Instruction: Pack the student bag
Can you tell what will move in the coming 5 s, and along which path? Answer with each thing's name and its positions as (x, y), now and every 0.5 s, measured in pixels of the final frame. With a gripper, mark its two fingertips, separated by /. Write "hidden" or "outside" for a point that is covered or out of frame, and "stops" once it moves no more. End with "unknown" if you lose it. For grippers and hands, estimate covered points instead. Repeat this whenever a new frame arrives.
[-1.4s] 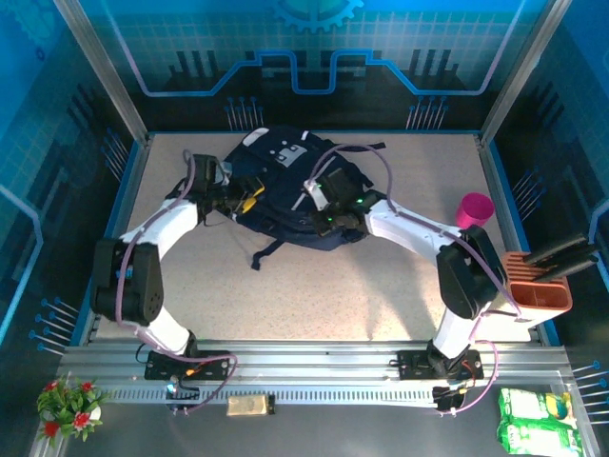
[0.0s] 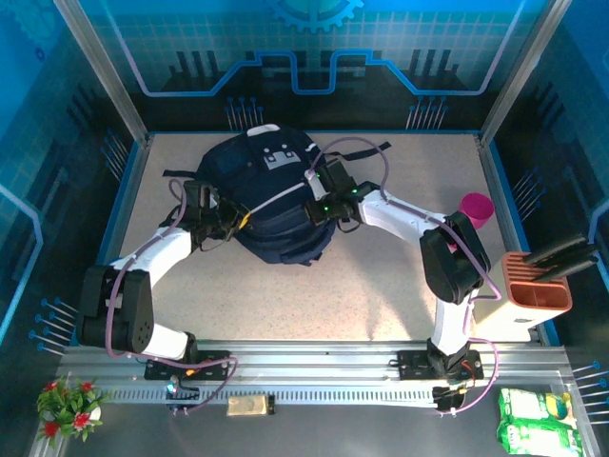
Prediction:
navy blue backpack: (271, 194) (286, 196) (293, 197) (289, 196) stops
robot's left gripper: (247, 215)/(247, 213) (252, 201)/(253, 200) (221, 202)/(230, 191) (242, 213)/(247, 203) (253, 211)/(253, 211) (253, 209)/(253, 209) (252, 210)/(256, 206) (201, 195)/(229, 178) (178, 210)/(209, 198) (172, 202)/(205, 193) (184, 214)/(216, 208)
robot's right gripper: (311, 211)/(312, 211) (320, 219)/(320, 219) (281, 227)/(282, 227) (272, 229)/(272, 228) (286, 233)/(286, 233) (314, 219)/(315, 219) (320, 212)/(322, 212) (359, 190)/(394, 186) (389, 214)/(424, 213) (395, 217)/(429, 214) (393, 214)/(426, 209)

